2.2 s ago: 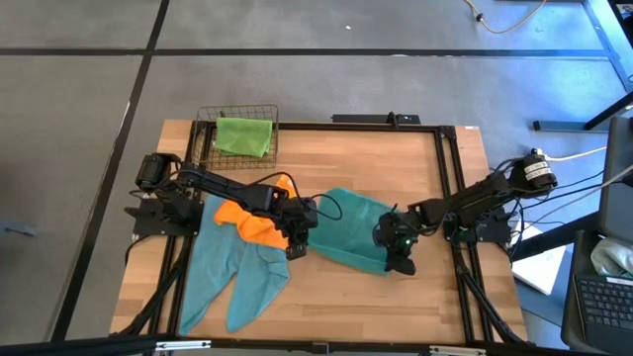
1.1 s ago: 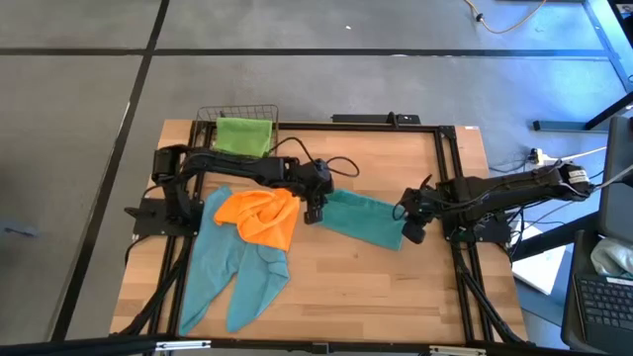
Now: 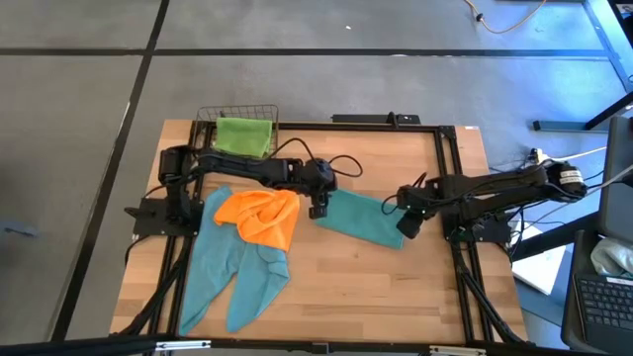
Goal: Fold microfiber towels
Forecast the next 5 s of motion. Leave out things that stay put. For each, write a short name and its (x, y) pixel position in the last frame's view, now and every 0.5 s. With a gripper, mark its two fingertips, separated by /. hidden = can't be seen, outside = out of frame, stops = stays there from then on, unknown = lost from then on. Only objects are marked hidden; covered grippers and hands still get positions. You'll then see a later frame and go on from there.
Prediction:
small teal microfiber towel: (359, 218) (359, 218) (359, 218) (359, 218) (359, 218) (359, 218) (359, 218) (366, 223) (373, 227) stops
robot's left gripper: (330, 189)/(331, 196) (322, 203)/(322, 210) (309, 218)/(309, 224) (314, 224)/(316, 230) (312, 226)/(315, 232) (320, 225)/(324, 230) (325, 226)/(329, 231) (329, 223)/(333, 228) (332, 223)/(334, 229) (346, 211)/(346, 218) (342, 212)/(343, 219)
robot's right gripper: (408, 220)/(412, 214) (379, 219)/(382, 212) (379, 241)/(381, 234) (388, 247)/(388, 239) (386, 256)/(385, 242) (377, 254)/(379, 240) (378, 247)/(380, 233) (390, 253)/(393, 240) (402, 268)/(407, 255) (406, 265)/(409, 250) (407, 267)/(410, 255)

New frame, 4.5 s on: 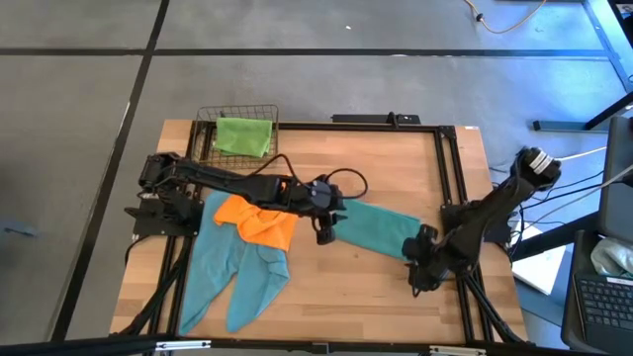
small teal microfiber towel: (375, 229) (376, 232) (370, 232) (356, 227) (347, 229) (345, 231) (345, 232) (345, 234) (345, 234) (345, 234) (344, 225)
robot's left gripper: (346, 211)/(346, 218) (342, 212)/(343, 219) (342, 217)/(343, 224) (327, 226)/(327, 233) (307, 233)/(306, 240) (305, 237)/(304, 244) (311, 252)/(311, 259) (311, 251)/(313, 258) (311, 250)/(314, 256) (310, 253)/(313, 259) (306, 245)/(309, 251)
robot's right gripper: (406, 265)/(409, 250) (407, 267)/(410, 255) (398, 265)/(398, 264) (362, 258)/(362, 257) (342, 262)/(342, 256) (357, 273)/(356, 256) (371, 287)/(365, 272) (375, 280)/(367, 270) (377, 281)/(370, 274) (372, 274)/(372, 274) (356, 244)/(356, 244)

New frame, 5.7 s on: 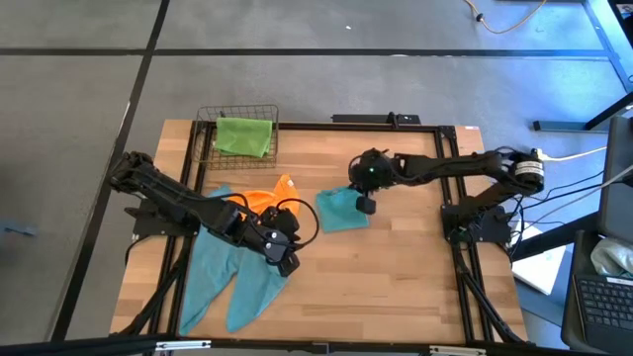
small teal microfiber towel: (342, 209) (344, 207) (346, 205) (346, 205) (346, 205) (347, 205) (347, 205) (334, 185) (300, 136) (262, 125) (253, 141)
robot's left gripper: (300, 240)/(303, 246) (297, 244)/(300, 250) (299, 235)/(302, 241) (332, 211)/(331, 219) (336, 218)/(332, 229) (332, 213)/(329, 223) (330, 223)/(330, 224) (324, 186)/(324, 186) (290, 127)/(290, 127) (254, 116)/(254, 116) (251, 133)/(251, 133)
robot's right gripper: (349, 188)/(350, 188) (358, 186)/(358, 185) (357, 186)/(360, 177) (376, 162)/(384, 148) (394, 148)/(403, 137) (389, 156)/(399, 146) (389, 156)/(399, 146) (398, 153)/(407, 143) (402, 151)/(411, 140) stops

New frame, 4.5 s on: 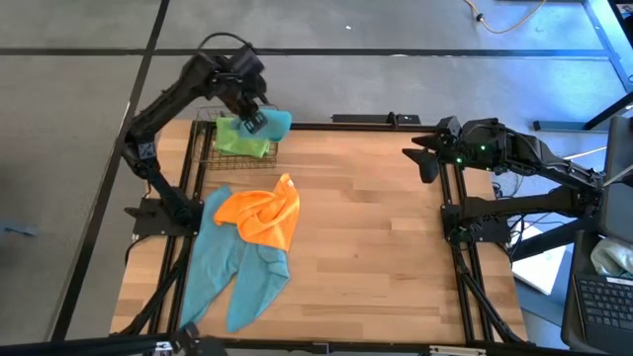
small teal microfiber towel: (262, 125) (253, 141) (250, 144) (250, 136) stops
robot's left gripper: (254, 116)/(254, 116) (251, 133)/(251, 133) (239, 141)/(239, 141) (238, 125)/(238, 126) (234, 121)/(240, 126) (244, 108)/(252, 115) (256, 158)/(264, 166) (247, 181)/(256, 187) (247, 180)/(253, 187) (238, 172)/(243, 180) (238, 174)/(242, 183)
robot's right gripper: (402, 150)/(411, 140) (403, 148)/(412, 140) (402, 148)/(412, 142) (396, 149)/(406, 143) (393, 150)/(403, 144) (389, 150)/(398, 141) (360, 168)/(367, 155) (328, 180)/(332, 165) (289, 186)/(293, 171) (271, 184)/(278, 171) (268, 184)/(275, 172)

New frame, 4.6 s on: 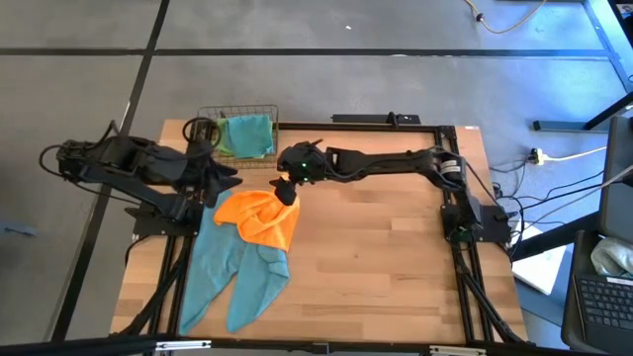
orange microfiber towel: (262, 214) (262, 214) (262, 214) (262, 215) (262, 216) (268, 213) (279, 210) (284, 215) (289, 221) (293, 226) (295, 227)
robot's left gripper: (238, 173)/(242, 181) (238, 174)/(242, 182) (238, 173)/(243, 181) (238, 176)/(243, 183) (237, 172)/(242, 178) (236, 185)/(240, 194) (225, 189)/(231, 200) (257, 182)/(261, 194) (270, 209)/(267, 221) (291, 204)/(290, 217) (289, 200)/(289, 213)
robot's right gripper: (270, 182)/(277, 170) (267, 188)/(273, 177) (269, 203)/(275, 191) (268, 201)/(272, 192) (271, 199)/(271, 199) (277, 191)/(277, 191) (280, 185)/(280, 184) (282, 210)/(282, 210) (291, 209)/(291, 209) stops

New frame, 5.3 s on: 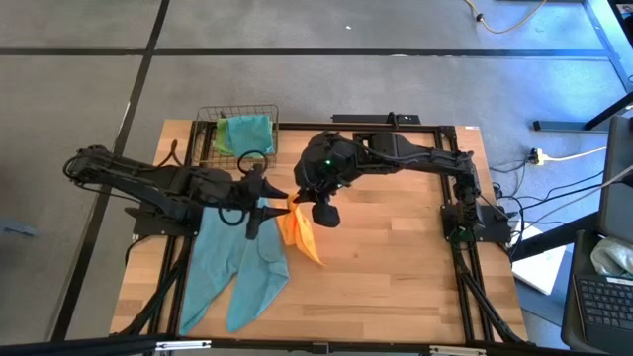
orange microfiber towel: (297, 227) (295, 225) (295, 223) (303, 221) (307, 219) (309, 218) (316, 217) (320, 219) (319, 222) stops
robot's left gripper: (290, 198)/(290, 211) (286, 198)/(287, 210) (283, 194)/(285, 205) (283, 193)/(286, 202) (286, 181)/(286, 182) (301, 180)/(301, 186) (314, 209)/(313, 217) (315, 196)/(315, 204) (305, 189)/(305, 197) (310, 201)/(309, 209) (316, 203)/(316, 211)
robot's right gripper: (295, 202)/(295, 202) (294, 206)/(294, 206) (296, 201)/(296, 201) (309, 200)/(309, 200) (324, 193)/(324, 193) (324, 192)/(324, 192) (325, 193)/(325, 193) (326, 199)/(326, 199) stops

